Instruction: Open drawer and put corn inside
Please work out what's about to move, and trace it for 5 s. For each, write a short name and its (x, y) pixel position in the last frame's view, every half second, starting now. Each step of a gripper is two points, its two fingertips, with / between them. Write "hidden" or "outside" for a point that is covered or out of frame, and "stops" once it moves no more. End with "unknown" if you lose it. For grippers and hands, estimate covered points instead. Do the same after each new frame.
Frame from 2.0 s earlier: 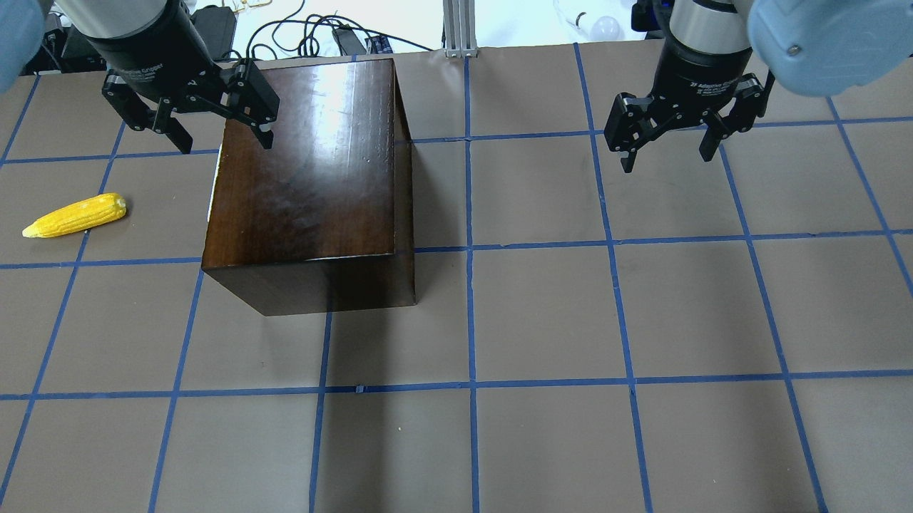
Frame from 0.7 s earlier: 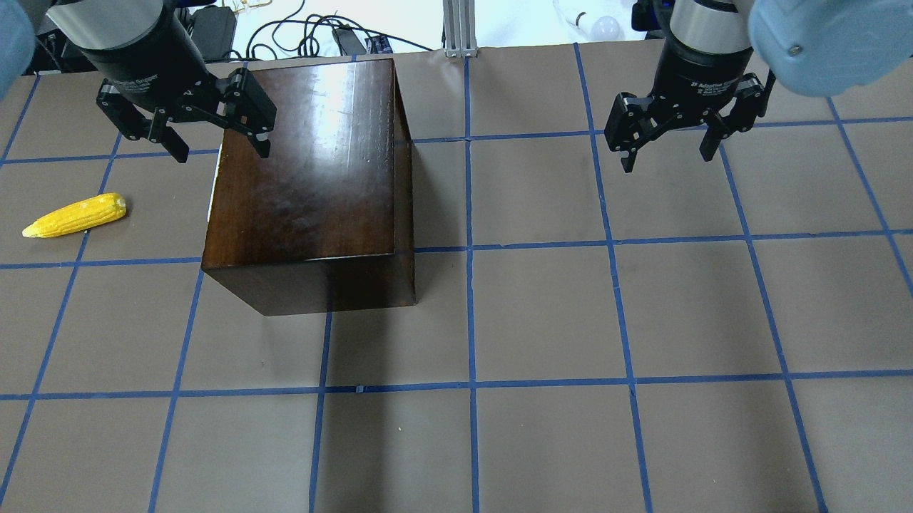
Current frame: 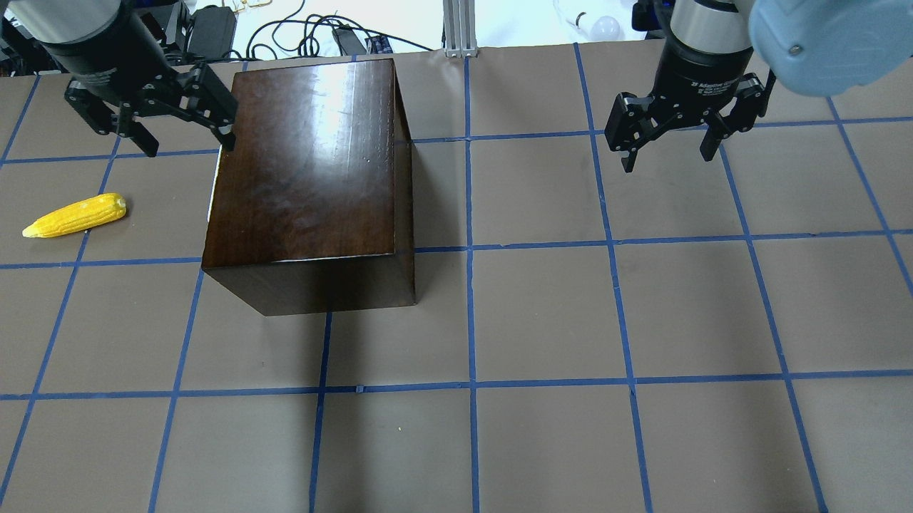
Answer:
wooden drawer with white handle: hidden hidden hidden hidden hidden hidden hidden hidden (292, 184) (286, 184) (269, 185)
robot's left gripper: (160, 152)/(231, 146) (112, 163)/(171, 156) (133, 175)/(181, 167) (155, 187)/(199, 174) (168, 196)/(210, 181) (182, 197)/(221, 179) (188, 202)/(226, 185) (194, 210)/(232, 194) (193, 208)/(230, 194) (185, 206)/(223, 192) (169, 205)/(206, 191)

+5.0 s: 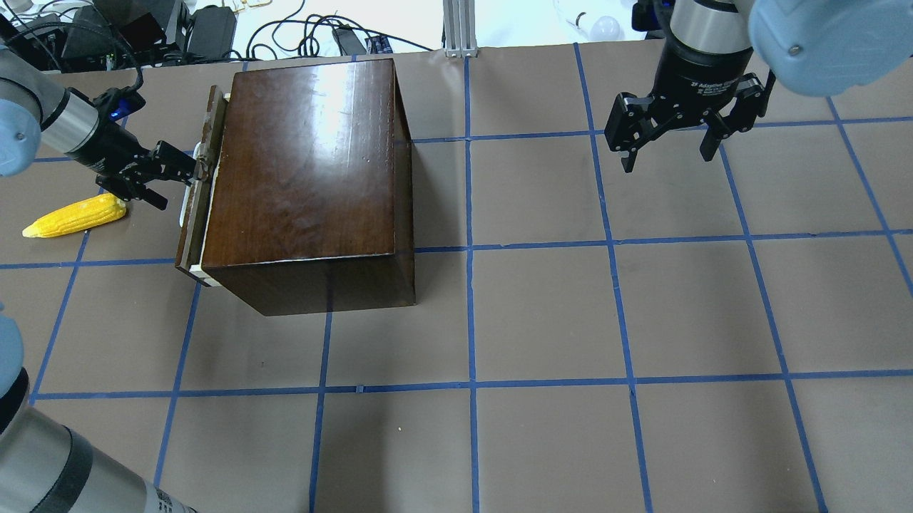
wooden drawer with white handle: (268, 185) (249, 187) (238, 187) (228, 188) stops
robot's left gripper: (168, 205)/(206, 191) (151, 209)/(188, 193) (136, 211)/(173, 194) (127, 211)/(164, 193) (113, 202)/(152, 186) (53, 190)/(99, 190) (41, 189)/(80, 205) (32, 198)/(60, 223) (52, 200)/(63, 234) (66, 192)/(68, 229) (78, 186)/(78, 223)

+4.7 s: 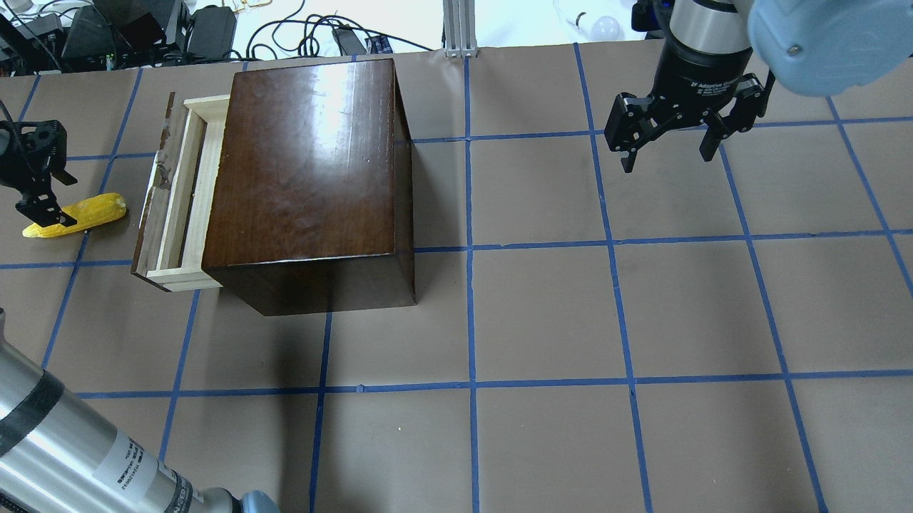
yellow corn cob: (77, 215) (77, 215) (77, 214) (76, 213) (68, 203) (48, 169) (57, 126) (94, 121) (132, 131) (161, 153) (181, 173)
robot's left gripper: (71, 186)/(71, 224) (84, 189)/(83, 227) (89, 194)/(88, 230) (93, 207)/(92, 224) (87, 201)/(87, 213) (65, 168)/(65, 180) (72, 116)/(77, 127) (106, 112)/(117, 117) (137, 121)/(152, 121) (170, 147)/(185, 145) (182, 163)/(198, 161)

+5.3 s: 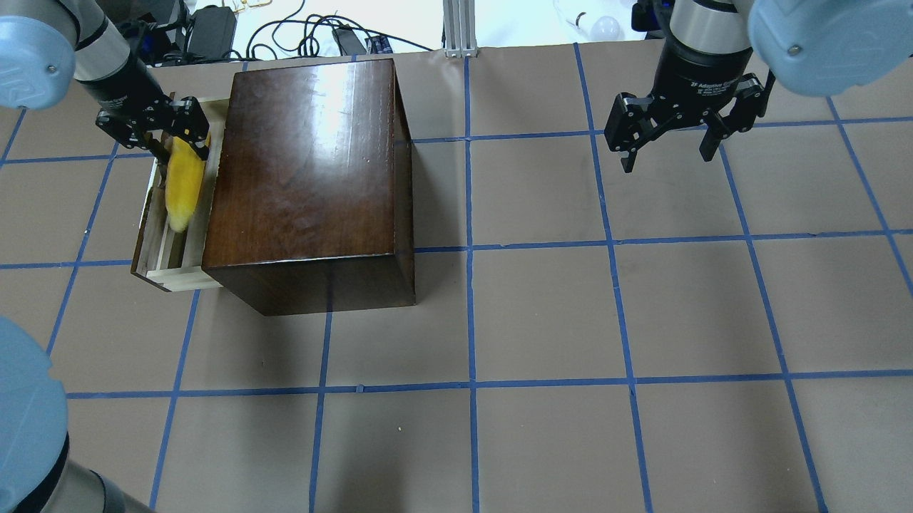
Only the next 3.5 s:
robot's left gripper: (172, 160)/(203, 156) (141, 141)/(198, 135) (167, 120)/(232, 114) (203, 132)/(274, 132) (202, 139)/(274, 139) stops

